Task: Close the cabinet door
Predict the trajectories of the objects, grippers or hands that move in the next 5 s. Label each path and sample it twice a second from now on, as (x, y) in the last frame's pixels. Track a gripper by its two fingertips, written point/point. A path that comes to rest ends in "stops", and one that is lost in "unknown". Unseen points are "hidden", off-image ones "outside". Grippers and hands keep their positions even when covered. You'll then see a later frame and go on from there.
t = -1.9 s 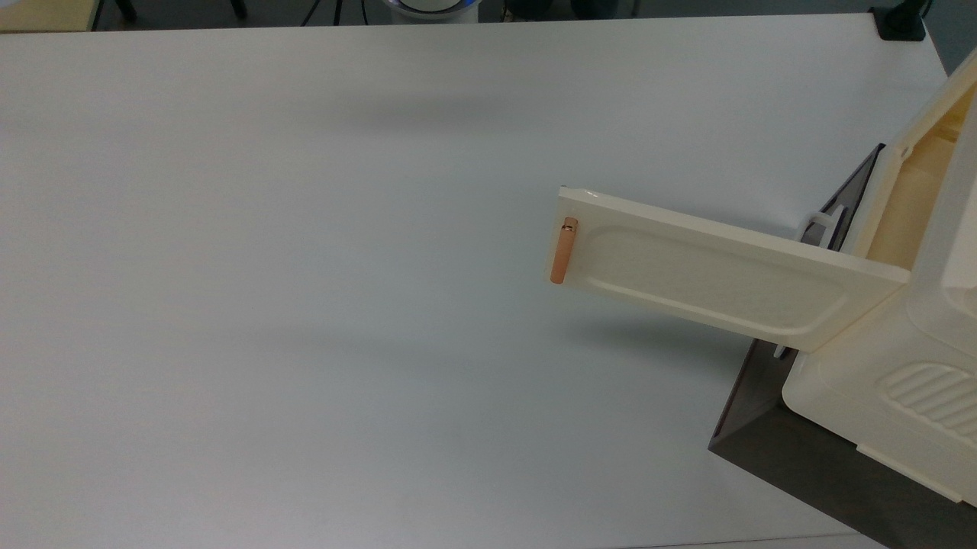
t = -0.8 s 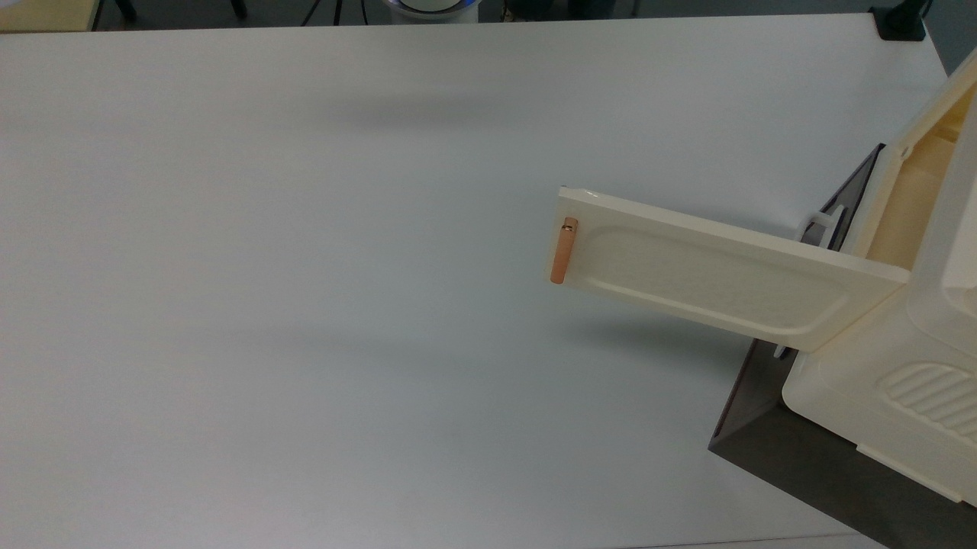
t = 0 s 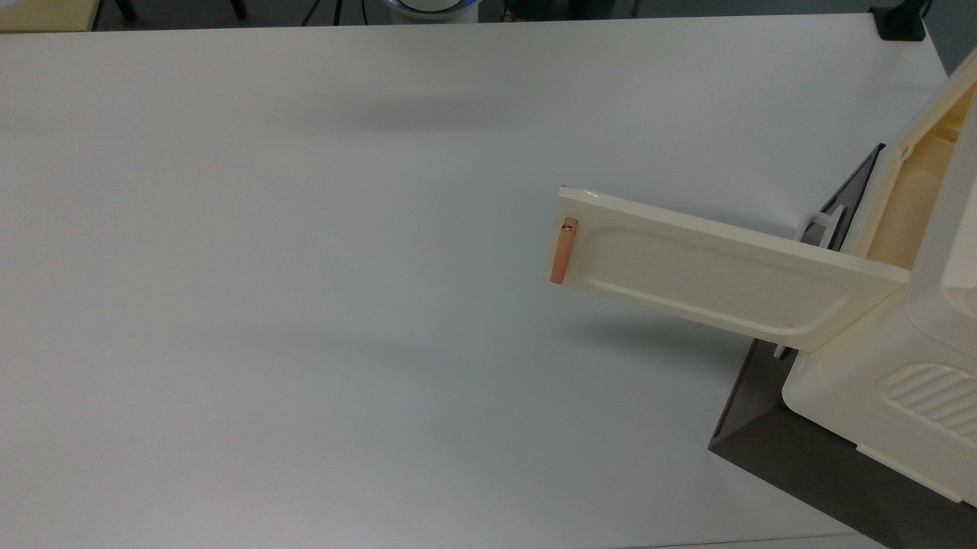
cream cabinet door with orange handle: (707, 273) (707, 273) (707, 273) (707, 273) (707, 273) (707, 273) (707, 273) (742, 232) (781, 203) (802, 195) (822, 193)
gripper: outside outside (298, 27)/(299, 27) (350, 66)/(352, 66) (429, 129)/(431, 129) (532, 190)/(536, 190) (566, 233)/(570, 233) (597, 193)/(599, 193) (657, 148)/(659, 148) (700, 131)/(702, 131) (743, 116)/(745, 116)

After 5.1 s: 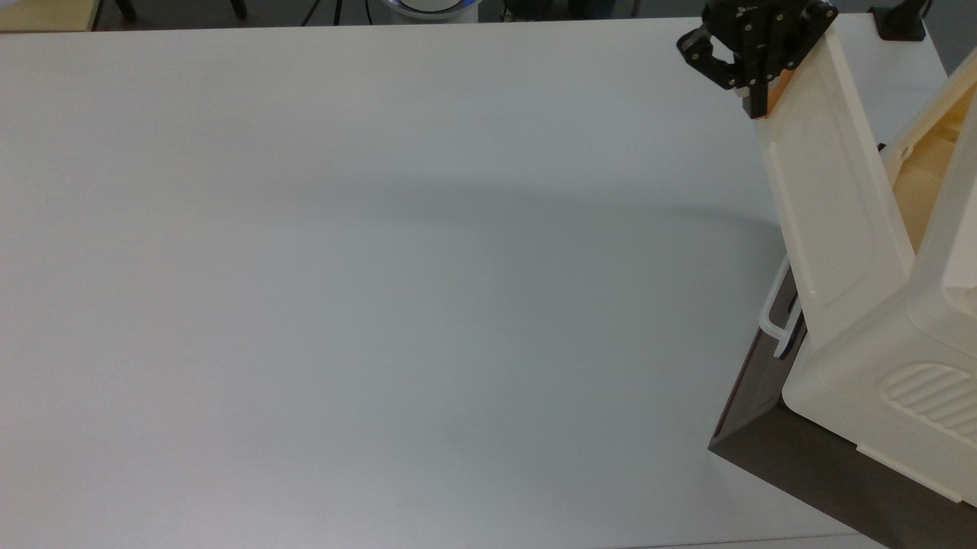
cream cabinet door with orange handle: (827, 192) (848, 194) (870, 198) (884, 203) (889, 207) (895, 212) stops
gripper: (754, 114)/(757, 113) (791, 118)/(793, 117) (808, 151)/(810, 150) (834, 164)/(836, 163) (844, 183)/(846, 182) (867, 176)/(868, 175) (868, 186)/(870, 185) (823, 192)/(826, 192) (606, 132)/(612, 131) (401, 45)/(455, 45) outside

